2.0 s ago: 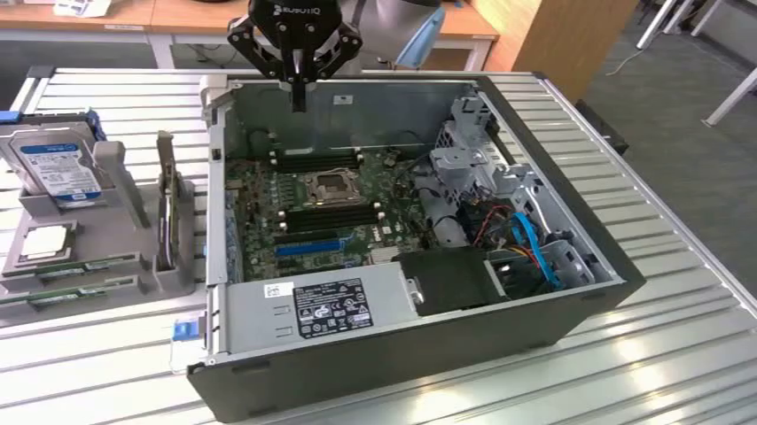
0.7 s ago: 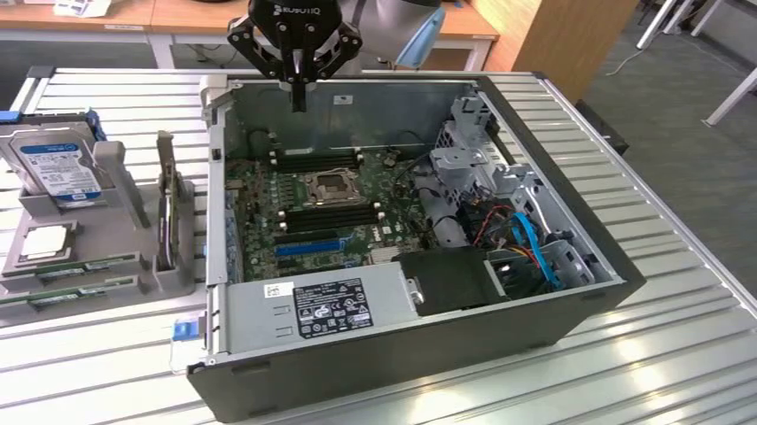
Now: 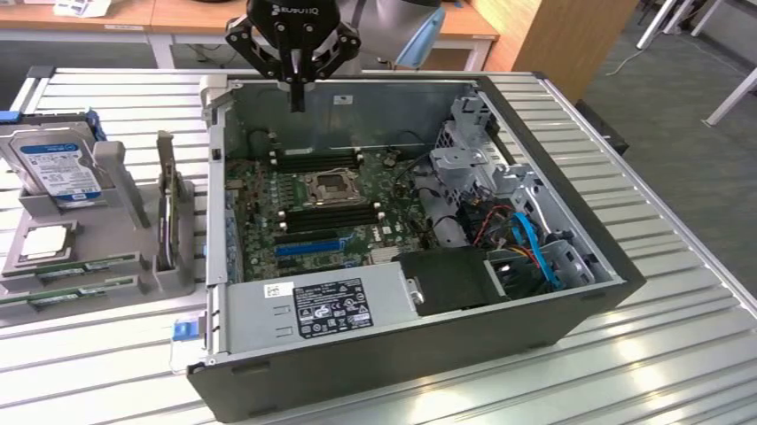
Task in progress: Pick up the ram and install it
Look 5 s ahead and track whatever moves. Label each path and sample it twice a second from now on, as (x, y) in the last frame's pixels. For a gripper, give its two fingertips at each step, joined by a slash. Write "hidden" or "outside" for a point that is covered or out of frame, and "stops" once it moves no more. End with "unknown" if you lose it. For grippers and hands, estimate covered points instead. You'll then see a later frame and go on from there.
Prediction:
black Robotiq gripper: (295, 111)/(302, 111) (284, 111)/(291, 111) (273, 112)/(280, 112) (263, 112)/(270, 112) (252, 112)/(259, 112) (238, 113)/(245, 113) (224, 113)/(232, 113) (210, 114)/(218, 114) (194, 114)/(203, 114) (176, 114)/(186, 114) (156, 115)/(166, 115)

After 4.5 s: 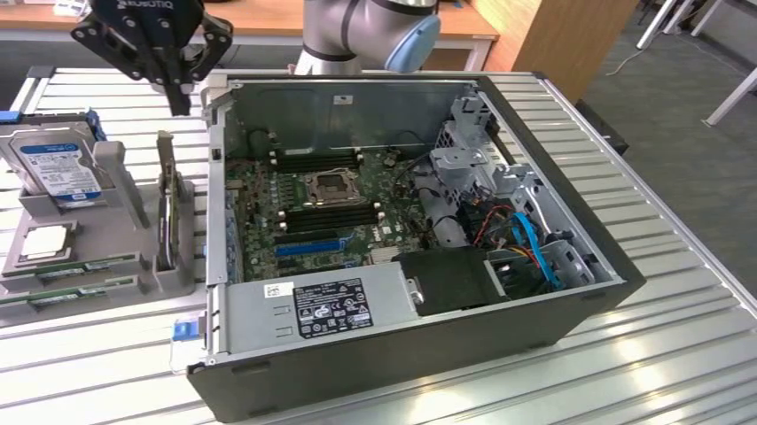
black Robotiq gripper: (176, 114)/(186, 114) (156, 115)/(166, 115) (134, 116)/(145, 116) (111, 117)/(122, 117) (88, 117)/(99, 117) (65, 118)/(77, 118) (42, 120)/(55, 119) (20, 121)/(32, 120) (5, 122)/(18, 121) (4, 122)/(15, 122) (2, 123)/(12, 123)

